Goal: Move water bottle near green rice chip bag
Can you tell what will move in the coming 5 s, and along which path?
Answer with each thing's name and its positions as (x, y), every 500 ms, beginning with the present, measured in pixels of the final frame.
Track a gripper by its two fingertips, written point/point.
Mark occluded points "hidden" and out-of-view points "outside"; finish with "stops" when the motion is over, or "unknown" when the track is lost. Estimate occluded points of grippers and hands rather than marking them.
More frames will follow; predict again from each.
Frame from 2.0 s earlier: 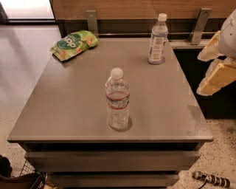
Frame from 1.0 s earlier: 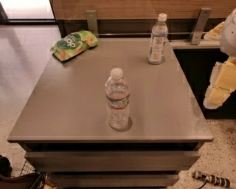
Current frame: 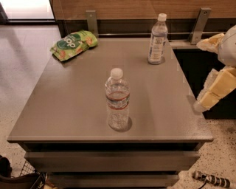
clear water bottle with red-striped label: (118, 100) (118, 100) (118, 100) (118, 100) (118, 100) (118, 100) (118, 100) (117, 100) (116, 99) (116, 97) (117, 94)
robot gripper: (198, 45)/(196, 109) (183, 54)/(180, 112) (165, 61)/(162, 116) (148, 68)/(144, 121) (139, 71)/(134, 123) (132, 68)/(126, 125) (125, 66)/(119, 125) (114, 72)/(110, 117) (108, 79)/(104, 106) (107, 80)/(104, 101) (108, 78)/(105, 98)

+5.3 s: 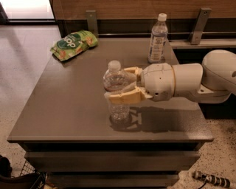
clear water bottle with red-striped label: (117, 92) (122, 64) (126, 37) (120, 28) (114, 19) (104, 20) (99, 22) (97, 25) (95, 28) (91, 32) (88, 35)
robot gripper: (109, 76)/(105, 96) (114, 50)/(110, 66) (118, 25)/(114, 37) (113, 18)/(110, 26) (108, 10)/(105, 16) (99, 11)/(94, 16) (94, 12)/(89, 18) (91, 15)/(87, 21) (89, 18)/(84, 24) (85, 22)/(81, 29) (82, 25)/(78, 32)

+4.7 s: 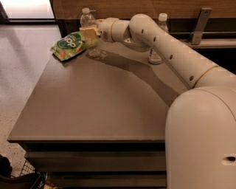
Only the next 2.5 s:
clear water bottle with red-striped label: (90, 33) (87, 35) (85, 37) stops
robot gripper: (84, 23)/(80, 31) (81, 26)/(77, 33) (79, 28)/(74, 35) (79, 28)/(74, 35) (79, 27)/(74, 35) (80, 27)/(74, 37)

